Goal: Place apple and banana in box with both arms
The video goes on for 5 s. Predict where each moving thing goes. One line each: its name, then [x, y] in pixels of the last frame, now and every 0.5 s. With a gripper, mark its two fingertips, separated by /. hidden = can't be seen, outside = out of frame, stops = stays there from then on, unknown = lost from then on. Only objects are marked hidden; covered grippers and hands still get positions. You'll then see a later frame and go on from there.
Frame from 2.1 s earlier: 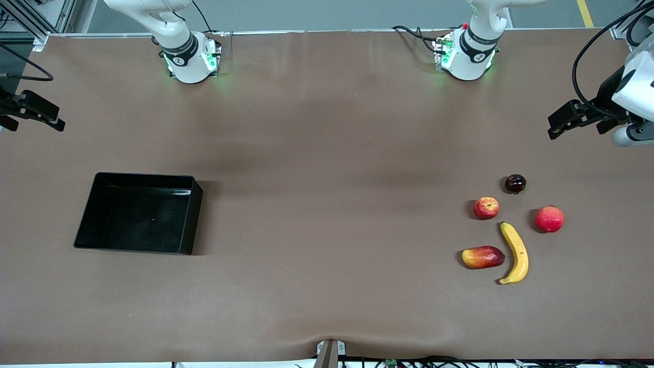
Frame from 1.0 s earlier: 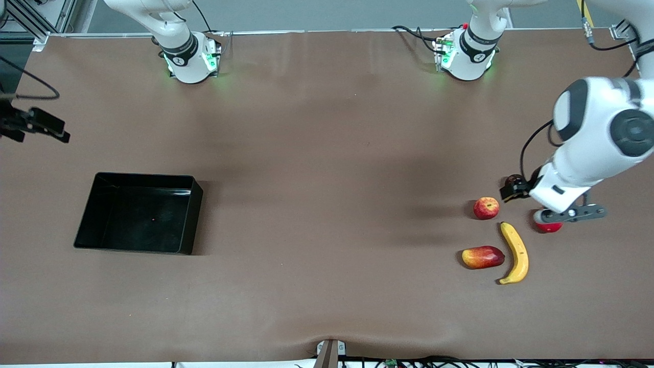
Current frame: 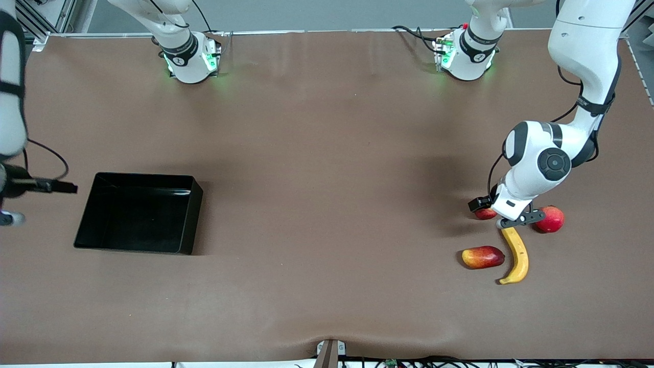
black box: [139, 214] [139, 214] [131, 213] [156, 203] [182, 194] [208, 185] [276, 187] [323, 195] [340, 199] stops
red-yellow apple: [486, 209] [486, 209] [502, 210] [501, 209] [499, 208] [497, 208] [494, 208] [479, 204] [460, 199] [425, 193] [390, 189]
robot's left gripper: [474, 210]/[499, 204] [477, 211]/[495, 206] [492, 211]/[511, 205] [493, 205]/[514, 199] [493, 209]/[514, 201] [486, 210]/[507, 201] [482, 210]/[502, 201] [468, 206]/[488, 196] [448, 199]/[470, 189] [415, 194]/[436, 184] [377, 189]/[398, 181]
robot's right gripper: [40, 186]/[73, 189] [60, 208]/[89, 210] [76, 210]/[85, 210] [84, 209]/[86, 209] [89, 204]/[90, 204] [147, 196]/[149, 195] [219, 197]/[221, 196] [270, 196]/[272, 196] [293, 200]/[295, 200] [270, 200]/[291, 201] [183, 207]/[214, 209]

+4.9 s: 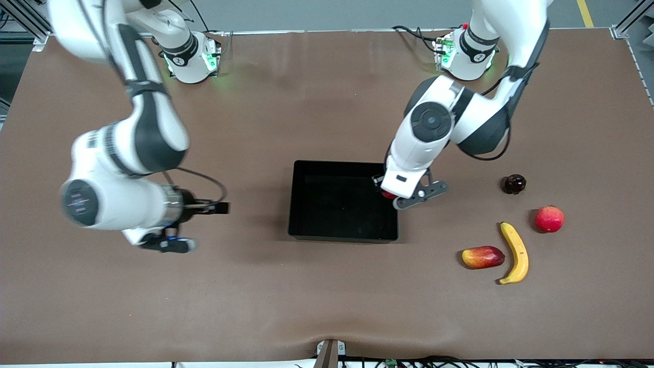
red-yellow apple: [390, 189] hidden hidden hidden [360, 191] stops
robot's left gripper: [381, 189]/[402, 180] [360, 192]/[379, 184] [356, 198]/[374, 190] [349, 194]/[368, 187] [358, 206]/[386, 196] [453, 225]/[485, 218] [505, 245]/[536, 240] [501, 251]/[530, 246] [508, 254]/[537, 250] [519, 254]/[547, 251] [512, 254]/[539, 252]
robot's right gripper: [196, 206]/[227, 208] [99, 210]/[133, 210] [9, 169]/[50, 171] outside/[40, 122] [5, 133]/[50, 134] [8, 135]/[52, 136] [8, 135]/[52, 136] [8, 135]/[53, 136] [9, 136]/[54, 136] [14, 137]/[58, 137] [19, 138]/[64, 137]

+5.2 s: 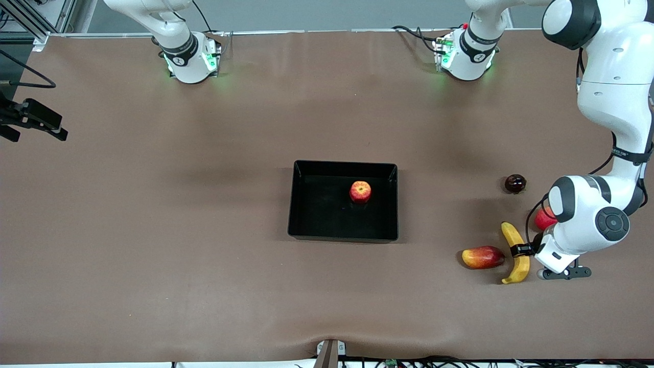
yellow banana: [517, 252] [519, 255] [536, 250] [512, 237] [456, 224] [383, 211] [338, 203] [329, 203] stops
robot's left gripper: [514, 255]/[534, 253] [515, 259]/[525, 259] [537, 255]/[549, 254] [514, 241]/[527, 240] [457, 228]/[469, 226] [383, 210]/[393, 207] [335, 204]/[345, 201] [324, 204]/[333, 202] [326, 207]/[337, 204] [335, 222]/[364, 215] [413, 221]/[448, 207]

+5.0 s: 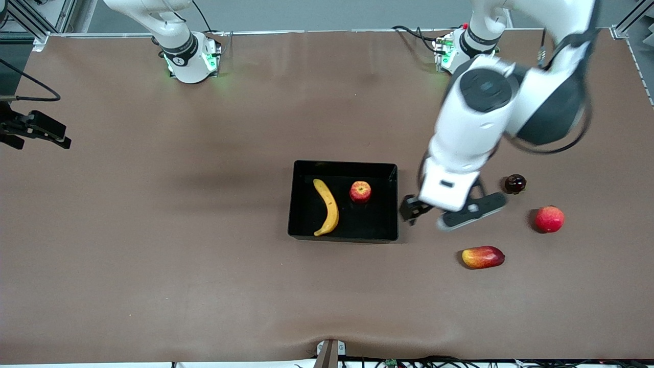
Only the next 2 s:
robot's left gripper: [411, 222]/[445, 208] [482, 195]/[522, 184] [528, 144]/[574, 139] [542, 107]/[586, 104] [539, 105]/[583, 102]
robot's right gripper: [24, 145]/[68, 145] [23, 145]/[67, 145] [10, 144]/[56, 145] [0, 142]/[46, 144] [2, 144]/[48, 146]

